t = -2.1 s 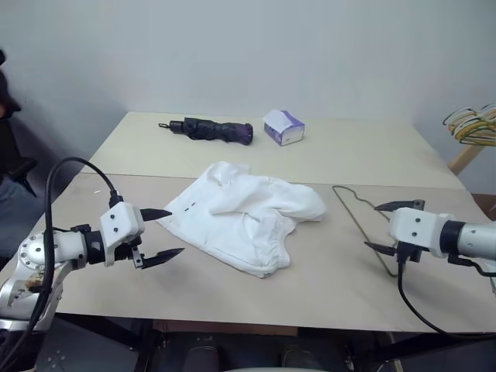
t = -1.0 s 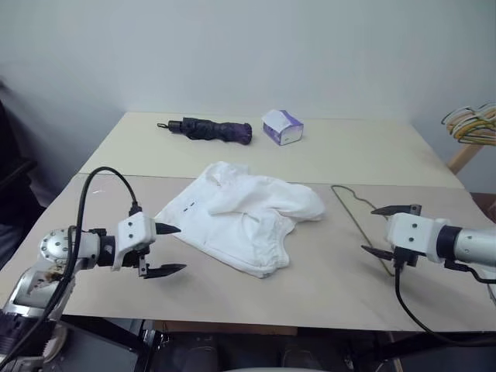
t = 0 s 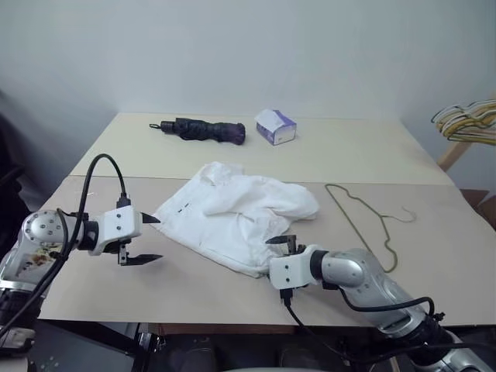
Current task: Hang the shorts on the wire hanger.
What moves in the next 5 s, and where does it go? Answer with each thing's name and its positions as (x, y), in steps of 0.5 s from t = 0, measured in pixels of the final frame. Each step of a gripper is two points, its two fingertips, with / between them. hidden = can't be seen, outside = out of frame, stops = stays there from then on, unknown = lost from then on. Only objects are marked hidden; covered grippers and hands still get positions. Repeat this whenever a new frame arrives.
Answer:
white shorts: (234, 217) (236, 216) (246, 224) (248, 226) (246, 225) (237, 209) (239, 95) (232, 177) (239, 226) (238, 233) (236, 238)
green wire hanger: (368, 221) (368, 221) (364, 220) (363, 219) (362, 219) (359, 218) (363, 218) (349, 215) (349, 215) (352, 216) (356, 217)
left gripper: (161, 222)/(164, 256) (162, 220)/(165, 254) (175, 231)/(174, 263) (184, 237)/(182, 257) (179, 246)/(179, 251) (159, 216)/(160, 221) (141, 23)/(144, 27) (164, 191)/(164, 195) (154, 287)/(155, 291) (169, 274)/(169, 292) (189, 240)/(189, 275)
right gripper: (265, 242)/(262, 273) (274, 261)/(273, 266) (302, 258)/(304, 263) (310, 255)/(312, 260) (310, 254)/(312, 259) (309, 220)/(310, 225) (335, 31)/(332, 35) (299, 170)/(301, 175) (301, 246)/(304, 252) (314, 233)/(311, 247) (331, 211)/(320, 237)

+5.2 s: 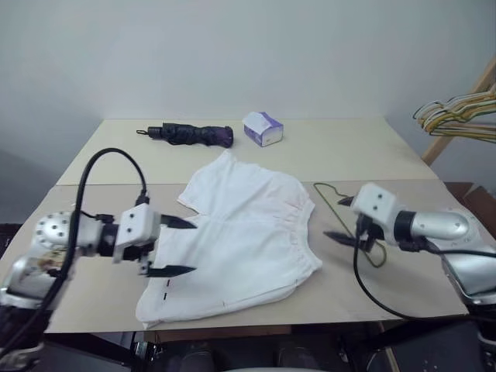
white shorts: (235, 240) (232, 241) (229, 242) (229, 242) (229, 242) (229, 242) (229, 242) (227, 242) (224, 242) stops
green wire hanger: (357, 217) (354, 216) (350, 215) (341, 204) (317, 139) (296, 128) (276, 129) (260, 121) (238, 107) (241, 111) (242, 114)
left gripper: (198, 226)/(197, 268) (225, 212)/(229, 252) (235, 205)/(242, 245) (243, 197)/(250, 230) (260, 152)/(265, 157) (255, 136)/(260, 134) (245, 127)/(251, 125) (231, 117)/(234, 117) (204, 102)/(206, 103) (205, 104)/(207, 107) (206, 107)/(208, 109)
right gripper: (337, 202)/(323, 232) (348, 211)/(331, 234) (350, 227)/(339, 242) (345, 227)/(342, 231) (324, 185)/(321, 188) (307, 178)/(304, 180) (291, 179)/(288, 181) (298, 193)/(294, 200) (313, 217)/(310, 231) (293, 208)/(291, 220) (283, 209)/(282, 216)

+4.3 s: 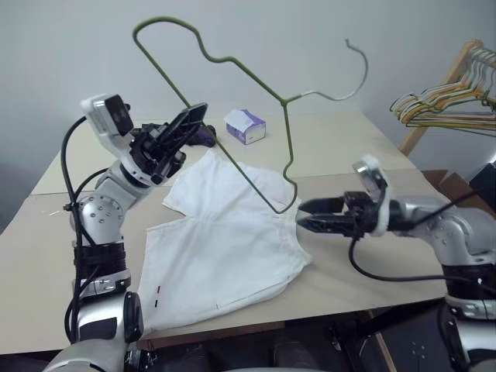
white shorts: (223, 242) (223, 242) (223, 242) (223, 242) (223, 242) (223, 242) (224, 242) (232, 241) (232, 241) (232, 240) (237, 236)
green wire hanger: (240, 109) (241, 112) (242, 115) (252, 111) (307, 137) (356, 214) (366, 233) (361, 241) (361, 247) (343, 238) (336, 232)
left gripper: (205, 103)/(207, 105) (206, 106)/(208, 108) (207, 109)/(209, 111) (213, 124)/(222, 126) (234, 168)/(246, 185) (230, 200)/(242, 228) (231, 204)/(243, 233) (229, 209)/(240, 239) (228, 211)/(239, 241) (226, 213)/(238, 244) (227, 215)/(239, 245)
right gripper: (298, 207)/(296, 222) (288, 208)/(286, 218) (278, 210)/(276, 214) (274, 206)/(273, 208) (310, 219)/(309, 222) (364, 272)/(363, 275) (379, 290)/(378, 292) (378, 297)/(377, 299) (380, 303)/(379, 305) (368, 301)/(368, 303) (364, 286)/(364, 288)

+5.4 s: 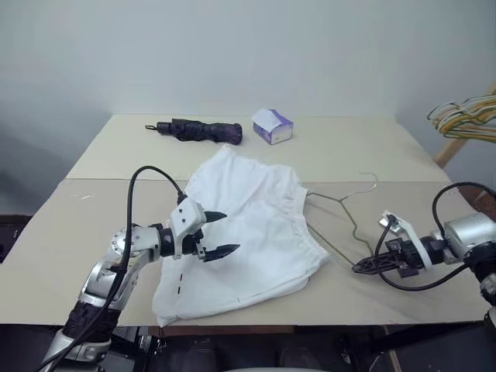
white shorts: (241, 236) (244, 235) (233, 236) (227, 245) (221, 250) (219, 250) (219, 250) (213, 248) (208, 246) (212, 243) (221, 237)
green wire hanger: (327, 218) (320, 202) (295, 188) (264, 194) (250, 198) (250, 198) (245, 195) (243, 182) (241, 170) (239, 167) (235, 172)
left gripper: (228, 215)/(240, 246) (229, 215)/(241, 246) (213, 170)/(226, 204) (211, 150)/(213, 186) (223, 170)/(215, 203) (213, 184)/(215, 195) (212, 183)/(215, 191) (209, 172)/(212, 181) (207, 160)/(210, 170) (202, 158)/(206, 168) (197, 162)/(201, 172)
right gripper: (352, 267)/(353, 270) (343, 250)/(343, 252) (324, 239)/(325, 241) (307, 224)/(308, 227) (298, 222)/(298, 225) (298, 224)/(298, 226) (298, 217)/(298, 222) (286, 224)/(287, 228) (275, 231)/(277, 235) (276, 229)/(278, 234) (294, 219)/(296, 223)

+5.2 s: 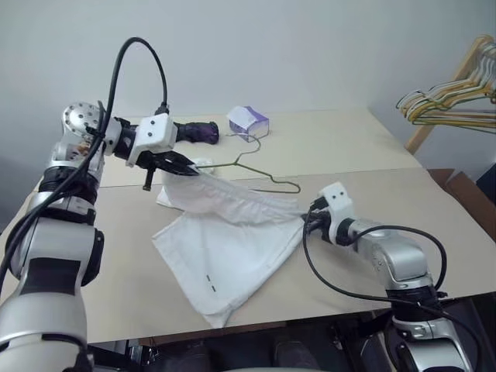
white shorts: (225, 235) (232, 233) (245, 224) (248, 226) (249, 230) (249, 231) (250, 231) (263, 230) (294, 226) (324, 222) (374, 214)
green wire hanger: (233, 174) (233, 180) (236, 178) (239, 177) (243, 176) (245, 180) (247, 184) (269, 184) (321, 180) (373, 177) (429, 169)
left gripper: (195, 164)/(199, 174) (195, 170)/(199, 180) (198, 169)/(202, 179) (202, 168)/(206, 178) (206, 167)/(210, 177) (208, 170)/(212, 180) (209, 173)/(213, 183) (212, 170)/(217, 184) (219, 159)/(225, 182) (225, 148)/(233, 180) (234, 139)/(242, 176)
right gripper: (301, 215)/(303, 219) (312, 207)/(313, 211) (316, 166)/(314, 172) (302, 164)/(298, 176) (289, 171)/(280, 196) (289, 176)/(279, 200) (290, 180)/(279, 203) (304, 185)/(294, 202) (343, 188)/(336, 199) (383, 190)/(378, 196) (415, 183)/(411, 187)

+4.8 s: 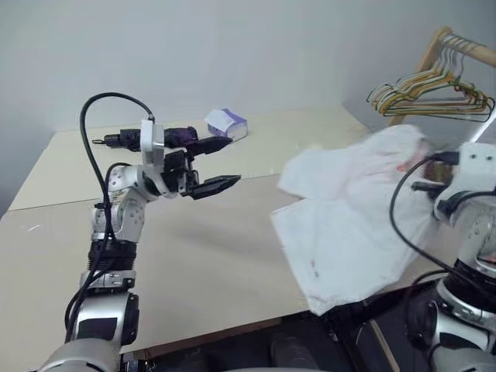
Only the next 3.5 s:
white shorts: (360, 215) (394, 212) (427, 210) (453, 208) (452, 210) (448, 214) (453, 226) (465, 242)
left gripper: (233, 139)/(241, 177) (235, 138)/(244, 175) (238, 136)/(247, 173) (239, 133)/(249, 170) (239, 129)/(249, 167) (236, 129)/(246, 166) (218, 143)/(232, 177) (198, 162)/(217, 191)
right gripper: (415, 183)/(411, 187) outside outside outside outside outside (440, 105)/(409, 124) (374, 147)/(346, 166)

